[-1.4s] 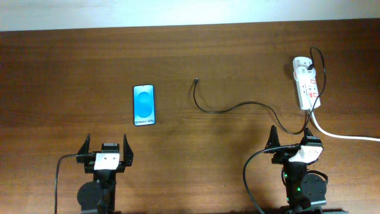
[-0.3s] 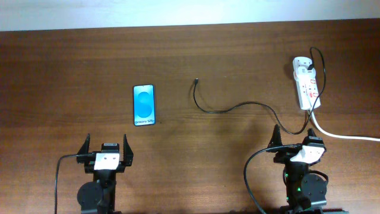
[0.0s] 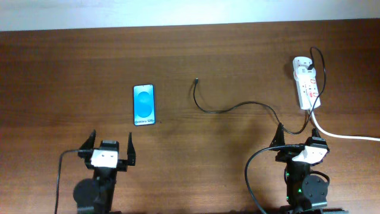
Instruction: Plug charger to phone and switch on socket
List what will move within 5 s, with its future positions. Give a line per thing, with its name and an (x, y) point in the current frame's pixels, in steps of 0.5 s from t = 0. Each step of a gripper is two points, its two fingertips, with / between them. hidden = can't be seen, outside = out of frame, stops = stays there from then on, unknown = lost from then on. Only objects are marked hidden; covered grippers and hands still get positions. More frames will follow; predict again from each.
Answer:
blue-screen smartphone: (144, 105) (144, 105) (144, 105) (144, 105) (144, 105) (144, 105) (144, 102) (145, 99) (161, 96) (176, 92) (181, 89)
robot's left gripper: (96, 132)/(129, 134) (107, 74)/(136, 81) (116, 78)/(143, 79) (139, 96)/(166, 92) (134, 106)/(159, 103) (133, 105)/(157, 103) (134, 105)/(157, 103) (136, 103)/(156, 100) (149, 101)/(167, 91) (178, 100)/(185, 80) (182, 99)/(188, 78)
robot's right gripper: (281, 124)/(312, 129) (284, 96)/(321, 96) (257, 84)/(288, 83) (257, 84)/(288, 83) (257, 85)/(288, 84) (257, 85)/(288, 84) (257, 85)/(288, 84) (257, 85)/(288, 84) (253, 83)/(283, 82) (226, 76)/(247, 84) (192, 86)/(209, 91)

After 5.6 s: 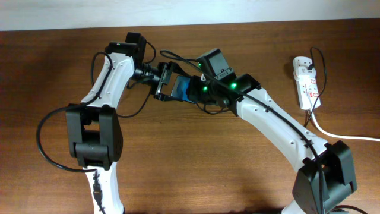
blue-screen smartphone: (184, 89) (188, 88) (224, 51) (195, 52) (192, 51) (192, 47) (193, 43) (187, 47) (179, 60) (168, 58) (149, 52)
robot's left gripper: (183, 98)/(189, 77) (186, 98)/(192, 75) (180, 71)/(186, 52) (185, 65)/(188, 43) (187, 52)/(188, 46) (189, 43)/(189, 40) (190, 39)/(190, 36) (185, 36)/(185, 35) (181, 59)/(181, 58) (181, 55)/(181, 54) (148, 52)/(147, 52)
robot's right gripper: (187, 91)/(193, 92) (196, 90)/(196, 90) (230, 45)/(230, 46) (187, 54)/(187, 54) (188, 52)/(188, 52) (190, 46)/(190, 47) (190, 42)/(190, 44) (204, 34)/(215, 49) (238, 65)/(254, 77) (232, 63)/(246, 71) (193, 74)/(200, 78)

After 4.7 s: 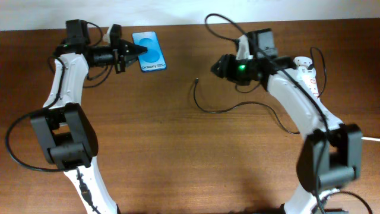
blue-screen smartphone: (149, 52) (149, 53) (150, 53) (156, 51) (179, 42) (195, 35) (201, 32) (205, 31) stops
black charger cable: (268, 107) (268, 107) (269, 107) (269, 107) (266, 110) stops
robot's left gripper: (148, 51)/(148, 50) (147, 52)/(147, 52) (147, 53)/(147, 52) (152, 52)/(152, 52) (183, 47)/(183, 47) (195, 35)/(195, 34) (196, 30)/(196, 29) (203, 28)/(203, 28) stops
robot's right gripper: (212, 68)/(223, 73) (193, 82)/(199, 86) (190, 86)/(191, 87) (215, 64)/(215, 64) (234, 94)/(234, 94) (193, 85)/(193, 85) (208, 77)/(208, 77) (208, 77)/(208, 77) (207, 75)/(207, 75) stops

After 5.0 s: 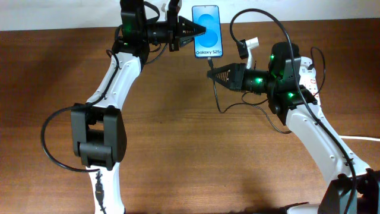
blue-screen smartphone: (207, 32) (209, 32) (210, 32) (209, 37) (204, 50) (199, 63) (190, 80) (181, 87) (177, 89) stops
robot's left gripper: (204, 31)/(204, 30) (209, 31)/(209, 30) (209, 31)/(209, 31) (209, 31)/(209, 31) (212, 38)/(212, 38) (200, 55)/(201, 55) (190, 78)/(190, 78) (179, 86)/(179, 86) (173, 91)/(180, 86) (154, 89)/(173, 83) (116, 42)/(144, 35)
robot's right gripper: (210, 74)/(210, 74) (210, 73)/(210, 73) (210, 72)/(210, 72) (211, 72)/(211, 72) (213, 70)/(215, 72) (246, 68)/(253, 77) (241, 74)/(264, 78) (241, 76)/(265, 79) (242, 77)/(265, 80) (242, 77)/(265, 80) (314, 50)/(339, 64)

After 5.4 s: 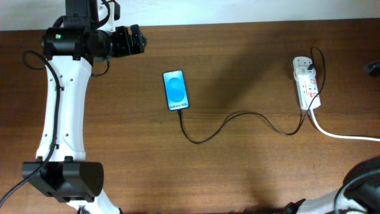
robot's right gripper: (366, 66)/outside (330, 74)/(348, 88) (318, 78)/(336, 92) (314, 80)/(332, 95) (312, 78)/(331, 92) (312, 80)/(329, 94) (356, 59)/(378, 76) (292, 64)/(324, 66) (271, 70)/(302, 70) (281, 35)/(322, 30) (273, 101)/(308, 98)

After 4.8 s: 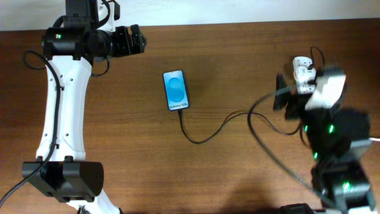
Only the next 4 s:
robot's left gripper: (116, 48)/(145, 41) (116, 48)/(145, 41) (116, 48)/(145, 41) (116, 48)/(145, 41) (109, 55)/(139, 50) (101, 93)/(133, 98) (101, 126)/(134, 130) (103, 132)/(135, 137) (103, 132)/(135, 137)
robot's right gripper: (278, 79)/(316, 75) (272, 120)/(307, 117) (265, 130)/(296, 127) stops

